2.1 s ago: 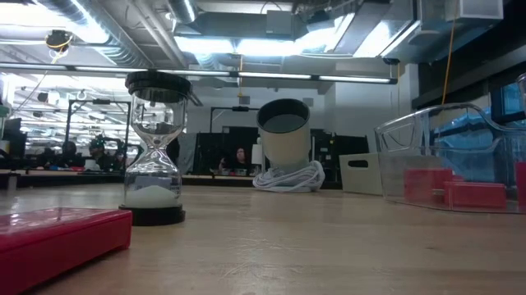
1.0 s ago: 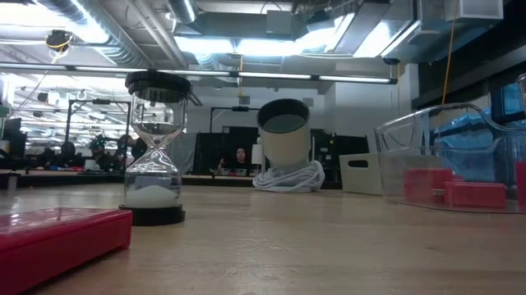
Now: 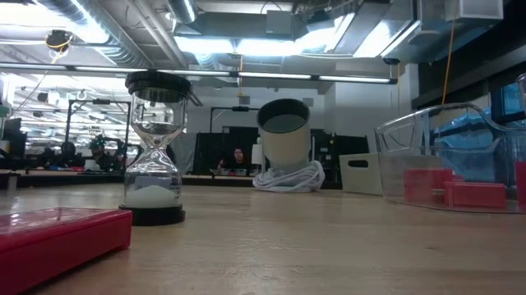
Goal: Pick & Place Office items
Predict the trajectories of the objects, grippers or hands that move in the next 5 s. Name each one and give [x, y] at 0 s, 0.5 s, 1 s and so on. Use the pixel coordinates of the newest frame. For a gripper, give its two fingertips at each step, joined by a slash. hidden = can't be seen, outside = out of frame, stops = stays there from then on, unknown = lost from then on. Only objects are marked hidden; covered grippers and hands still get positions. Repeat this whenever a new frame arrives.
robot's left gripper: outside outside outside outside [168, 13]/[188, 4] [171, 29]/[189, 16] [176, 35]/[192, 20] [175, 35]/[192, 21] [175, 34]/[192, 21] [179, 47]/[177, 27] [178, 39]/outside
robot's right gripper: outside outside outside outside outside outside outside outside outside outside [438, 0]/[443, 26]

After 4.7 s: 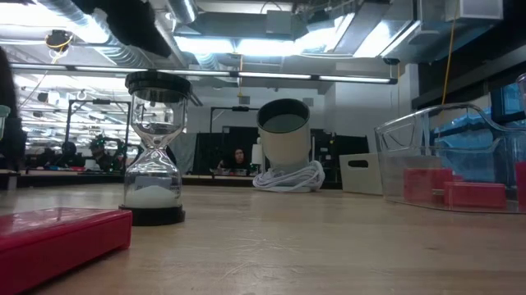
hourglass with black caps: [155, 148] [155, 148] [155, 148] [155, 148] [151, 149] [179, 115] hidden hidden hidden hidden hidden
robot's left gripper: [171, 55]/[157, 32] [178, 35]/outside [191, 81]/[162, 47] [191, 108]/[154, 94] [185, 107]/[151, 89] [193, 100]/[174, 86] outside outside outside outside outside
robot's right gripper: outside/[519, 18] [417, 4]/[425, 31] [406, 14]/[415, 39] [406, 13]/[415, 38] [405, 13]/[415, 38] [405, 13]/[415, 38] outside/[359, 3] outside outside outside outside

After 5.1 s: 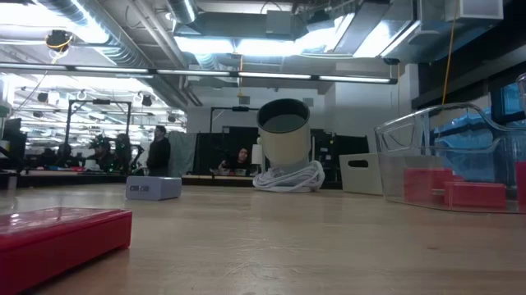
robot's left gripper: outside outside outside outside outside [154, 20]/[163, 3] [154, 48]/[161, 38] [153, 56]/[159, 49] stops

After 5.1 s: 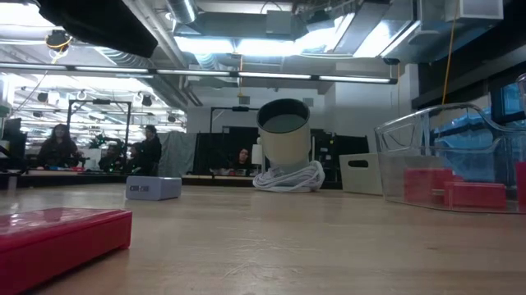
hourglass with mint green caps: [2, 160] [2, 160] [2, 160] [2, 160] [2, 160] [2, 160] [2, 160] [2, 160] [7, 153] [26, 125] hidden
robot's left gripper: [154, 55]/[160, 48] [154, 55]/[160, 48] [160, 79]/[172, 64] [159, 91]/[172, 75] [109, 96]/[122, 81] [63, 109]/[76, 95] [16, 117]/[31, 106] outside outside [62, 83]/[69, 71] outside
robot's right gripper: outside outside outside outside outside/[420, 4] outside/[405, 15] outside/[404, 16] outside/[402, 14] outside/[402, 14] outside/[396, 12] outside

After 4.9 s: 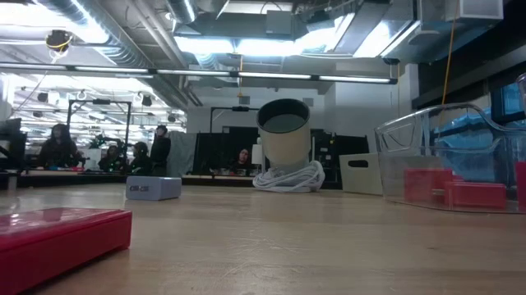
robot's left gripper: outside outside outside outside outside outside outside [176, 29]/[185, 4] [167, 53]/[180, 34] stops

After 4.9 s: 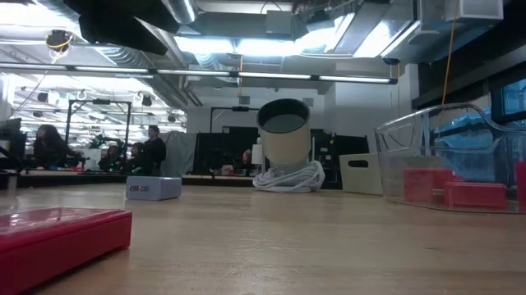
robot's left gripper: [168, 52]/[180, 32] [168, 52]/[180, 33] [168, 52]/[180, 33] [168, 52]/[180, 33] [168, 52]/[180, 33] [168, 52]/[180, 33] [171, 50]/[181, 27] [140, 59]/[135, 7] [67, 111]/[78, 81] outside [134, 129]/[160, 122]
robot's right gripper: outside outside outside outside outside outside outside outside outside outside outside/[437, 6]

